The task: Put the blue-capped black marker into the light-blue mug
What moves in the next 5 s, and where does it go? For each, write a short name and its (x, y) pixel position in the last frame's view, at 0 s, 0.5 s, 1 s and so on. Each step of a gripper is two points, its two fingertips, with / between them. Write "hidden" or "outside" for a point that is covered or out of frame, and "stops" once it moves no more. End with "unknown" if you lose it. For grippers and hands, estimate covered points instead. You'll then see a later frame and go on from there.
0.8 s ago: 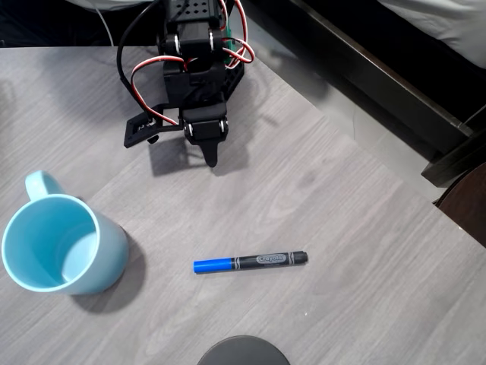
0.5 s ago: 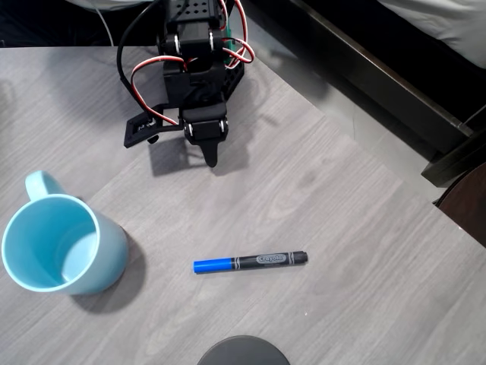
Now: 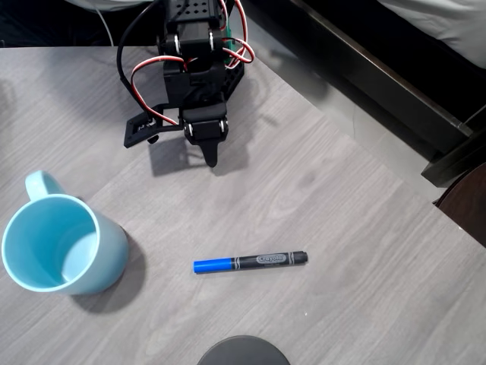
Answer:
blue-capped black marker: (251, 262) (251, 262) (251, 262) (251, 262) (251, 262) (251, 262) (248, 259) (226, 274) (116, 269) (53, 269) (67, 263)
gripper: (212, 165)/(212, 165) (212, 165)/(212, 165) (212, 165)/(212, 165) (207, 176)/(207, 176) (240, 233)/(240, 240) (248, 244)/(248, 269) (249, 254)/(249, 262) (229, 271)/(227, 279) (96, 254)/(84, 258) (59, 270)/(46, 270) (80, 271)/(47, 273)

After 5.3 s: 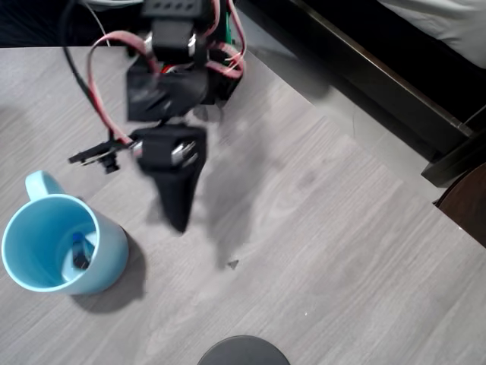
blue-capped black marker: (80, 250) (67, 257) (73, 252) stops
gripper: (180, 234)/(180, 234) (221, 198)/(221, 198) (219, 188)/(219, 188) (215, 166)/(215, 166) stops

